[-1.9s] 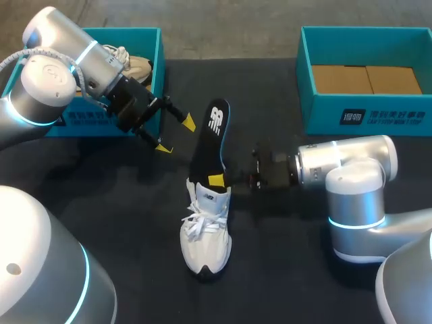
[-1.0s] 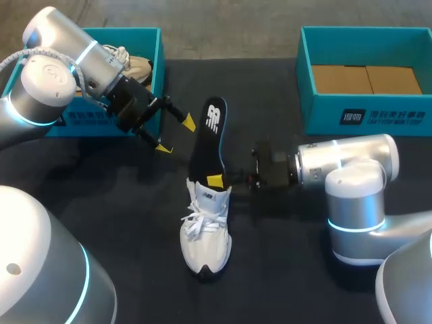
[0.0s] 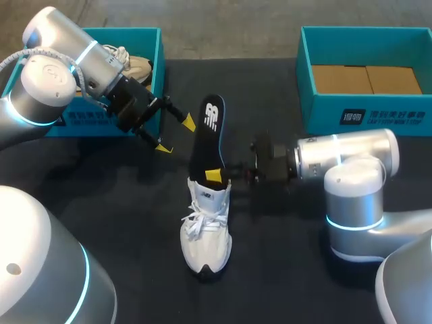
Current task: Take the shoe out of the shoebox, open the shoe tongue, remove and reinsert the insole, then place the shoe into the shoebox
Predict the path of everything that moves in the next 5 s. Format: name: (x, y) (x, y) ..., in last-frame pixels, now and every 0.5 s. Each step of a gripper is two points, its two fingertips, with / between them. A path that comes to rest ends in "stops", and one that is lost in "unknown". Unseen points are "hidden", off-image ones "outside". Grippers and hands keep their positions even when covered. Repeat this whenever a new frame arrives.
black insole with white logo: (208, 155) (208, 154) (208, 154) (208, 155) (208, 160) (208, 167) (208, 174) stops
robot's right gripper: (206, 176)/(208, 171) (207, 169)/(208, 164) (206, 162)/(208, 157) (207, 159)/(207, 158) (208, 162)/(208, 161) (208, 171)/(209, 170) (208, 179)/(208, 179) (207, 181)/(208, 181) (206, 178)/(208, 175) (206, 171)/(207, 167) (207, 161)/(208, 158)

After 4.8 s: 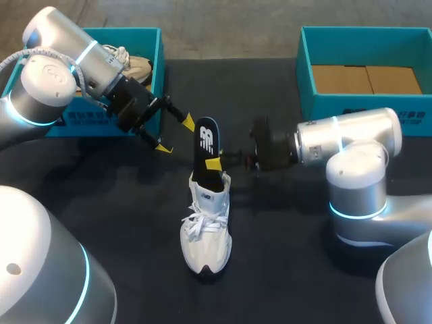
black insole with white logo: (207, 176) (207, 179) (207, 186) (207, 194) (207, 195) (207, 196) (207, 196) (207, 198) (207, 204) (207, 209) (208, 208)
robot's right gripper: (206, 165)/(208, 161) (207, 159)/(207, 159) (207, 166)/(207, 166) (207, 178)/(207, 178) (205, 181)/(206, 179) (203, 175)/(206, 170) (203, 163)/(205, 159) (205, 161)/(205, 161) (205, 171)/(206, 171) (206, 177)/(206, 177) (203, 175)/(206, 170)

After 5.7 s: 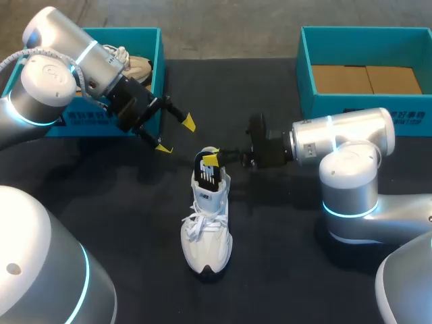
robot's right gripper: (203, 161)/(205, 158) (207, 164)/(208, 163) (207, 168)/(208, 168) (205, 163)/(207, 160) (207, 159)/(208, 159) (207, 165)/(207, 165) (205, 171)/(206, 171) (200, 165)/(204, 163) (197, 159)/(203, 154) (198, 158)/(204, 153) (203, 162)/(208, 156)

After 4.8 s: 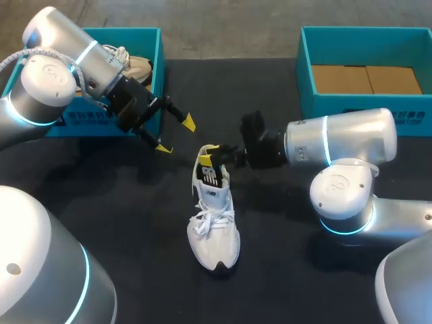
robot's left gripper: (192, 130)/(172, 149) (192, 130)/(172, 149) (192, 130)/(172, 149) (192, 130)/(172, 149) (192, 130)/(172, 149) (192, 130)/(172, 149) (192, 130)/(172, 149) (192, 130)/(172, 149) (182, 123)/(161, 142) (156, 111)/(135, 131) (146, 107)/(123, 126)
robot's right gripper: (200, 160)/(206, 154) (206, 162)/(210, 158) (211, 163)/(211, 163) (205, 162)/(208, 160) (198, 157)/(206, 151) (200, 152)/(201, 152) (196, 152)/(196, 152) (198, 151)/(198, 151) (195, 153)/(195, 153) (192, 154)/(192, 154) (195, 158)/(195, 158)

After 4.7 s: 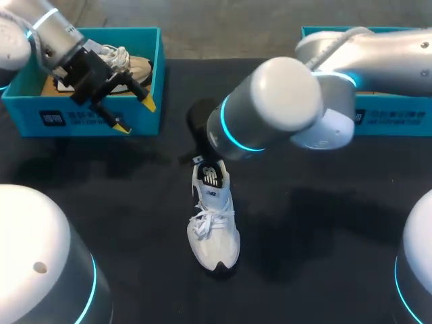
robot's left gripper: (152, 110)/(130, 129) (142, 105)/(119, 124) (142, 102)/(119, 121) (139, 101)/(115, 120) stops
robot's right gripper: (195, 158)/(195, 158) (194, 158)/(194, 158) (194, 159)/(194, 159) (206, 164)/(206, 164) (208, 165)/(208, 165) (208, 163)/(208, 163) (206, 160)/(206, 160) (207, 160)/(207, 160) (206, 162)/(206, 162) (208, 167)/(208, 167) (206, 165)/(206, 165)

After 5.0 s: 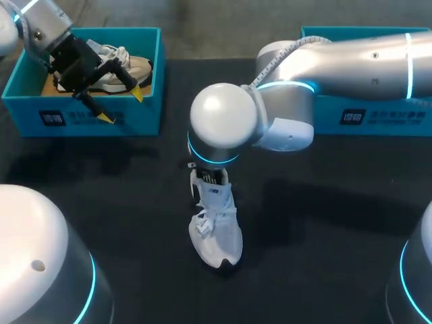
robot's right gripper: (206, 165)/(206, 165) (206, 165)/(206, 165) (202, 165)/(202, 165) (198, 173)/(198, 173) (200, 170)/(200, 170) (204, 158)/(204, 158) (206, 157)/(206, 157) (202, 169)/(202, 169) (200, 163)/(200, 163) (203, 169)/(203, 169) (200, 174)/(200, 174)

